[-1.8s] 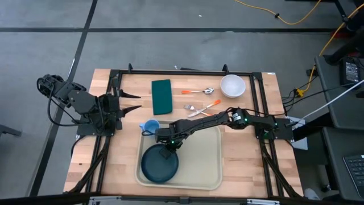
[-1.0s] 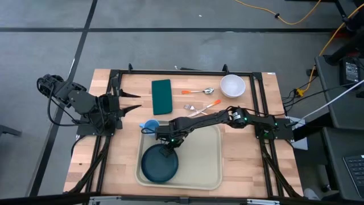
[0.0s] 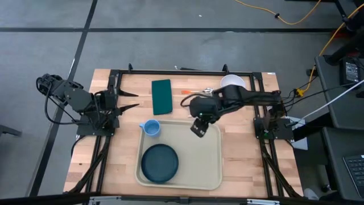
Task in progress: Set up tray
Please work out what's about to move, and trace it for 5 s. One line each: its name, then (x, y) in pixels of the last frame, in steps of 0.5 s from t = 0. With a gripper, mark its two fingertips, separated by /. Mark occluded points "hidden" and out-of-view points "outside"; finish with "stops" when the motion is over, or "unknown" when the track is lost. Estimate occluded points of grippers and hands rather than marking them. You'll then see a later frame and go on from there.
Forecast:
white bowl: (233, 86) (233, 86) (233, 86) (233, 86) (233, 86) (233, 86) (233, 86) (233, 86) (233, 85) (231, 82) (227, 78)
robot's left gripper: (139, 96)/(139, 104) (138, 93)/(139, 101) (136, 94)/(137, 101) (134, 92)/(135, 99) (134, 91)/(135, 98) (134, 91)/(135, 98) (134, 90)/(135, 97) (132, 87)/(134, 93) stops
robot's right gripper: (197, 126)/(202, 120) (196, 117)/(201, 110) (213, 101)/(216, 98) (228, 98)/(234, 95) (227, 105)/(235, 99) (224, 93)/(231, 88) (222, 91)/(228, 86) (219, 92)/(225, 87) (220, 93)/(224, 90) (225, 89)/(225, 89) (224, 80)/(224, 80)

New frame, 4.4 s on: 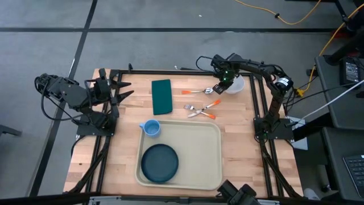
white bowl: (232, 83) (228, 79) (219, 84) (202, 104) (185, 127) (181, 134) (172, 140) (168, 144) (163, 148) (159, 152) (159, 155)
robot's right gripper: (224, 90)/(225, 90) (226, 80)/(226, 80) (213, 92)/(213, 91) (200, 116)/(200, 116) (184, 140)/(184, 139) (179, 147)/(179, 147) (181, 155)/(180, 155) (185, 158)/(185, 158) (184, 162)/(184, 162) (169, 165)/(169, 165) (167, 169)/(167, 168)

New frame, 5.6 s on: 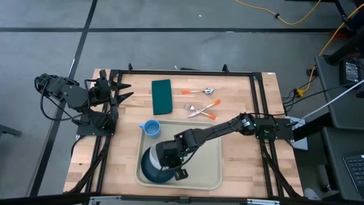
white bowl: (162, 157) (162, 156) (182, 136) (186, 131) (189, 136) (188, 134) (187, 133) (186, 133) (185, 134) (184, 130) (180, 125)
robot's left gripper: (131, 86)/(133, 93) (134, 91)/(136, 97) (145, 107)/(145, 114) (157, 113)/(156, 120) (164, 123)/(161, 130) (170, 129)/(165, 137) (174, 133)/(169, 139) (176, 131)/(171, 137) (174, 138)/(171, 141) (173, 139)/(173, 139) (170, 137)/(170, 137)
robot's right gripper: (169, 169)/(169, 169) (168, 169)/(168, 169) (198, 148)/(198, 148) (199, 144)/(198, 143) (202, 148)/(201, 148) (200, 146)/(200, 146) (199, 145)/(199, 145) (198, 146)/(198, 146) (197, 147)/(197, 146) (197, 147)/(195, 145) (196, 146)/(192, 139)

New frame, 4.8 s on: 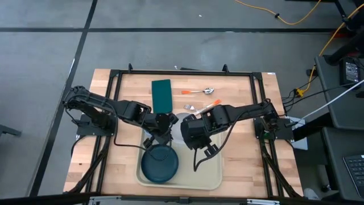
white bowl: (183, 128) (179, 124) (167, 134) (168, 135) (169, 136) (168, 142) (165, 151) (162, 159) stops
robot's left gripper: (172, 138)/(172, 138) (168, 137)/(168, 137) (154, 144)/(153, 144) (152, 145)/(152, 145) (154, 146)/(154, 146) (154, 155)/(154, 155) (154, 163)/(154, 163) (150, 170)/(150, 170) (151, 171)/(151, 171) (150, 172)/(150, 172) (150, 173)/(149, 174)
robot's right gripper: (196, 146)/(193, 141) (200, 139)/(197, 130) (200, 130)/(199, 121) (188, 124)/(188, 124) (212, 74)/(212, 74) (218, 60)/(218, 60) stops

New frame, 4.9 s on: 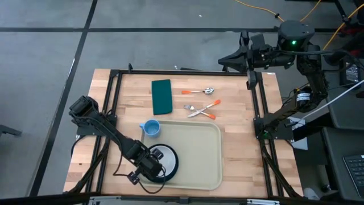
robot's left gripper: (150, 173)/(150, 173) (148, 175)/(147, 176) (151, 172)/(148, 175) (150, 171)/(146, 175) (158, 150)/(156, 155) (141, 92)/(141, 93) (140, 88)/(140, 88) (128, 77)/(128, 77) (123, 76)/(123, 76) (120, 72)/(120, 72) (122, 72)/(122, 73)
robot's right gripper: (218, 62)/(218, 62) (218, 62)/(218, 62) (218, 62)/(218, 62) (218, 62)/(218, 62) (218, 63)/(218, 63) (206, 76)/(206, 76) (199, 75)/(199, 74) (185, 72)/(185, 72) (200, 62)/(200, 62) (231, 58)/(231, 58) (250, 56)/(250, 56)

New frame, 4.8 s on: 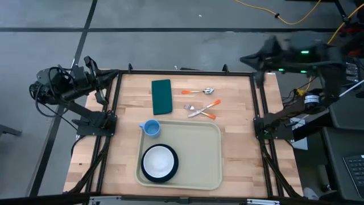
robot's left gripper: (121, 72)/(121, 72) (126, 75)/(126, 75) (131, 80)/(131, 80) (143, 85)/(144, 88) (152, 86)/(155, 91) (158, 79)/(160, 85) (159, 83)/(162, 89) (155, 79)/(157, 84) (152, 80)/(153, 83) (150, 80)/(152, 82) (144, 77)/(147, 80)
robot's right gripper: (240, 59)/(240, 59) (239, 70)/(239, 70) (211, 79)/(211, 79) (207, 80)/(207, 80) (207, 80)/(207, 80) (207, 82)/(207, 82) (208, 81)/(208, 81) (208, 77)/(208, 77) stops

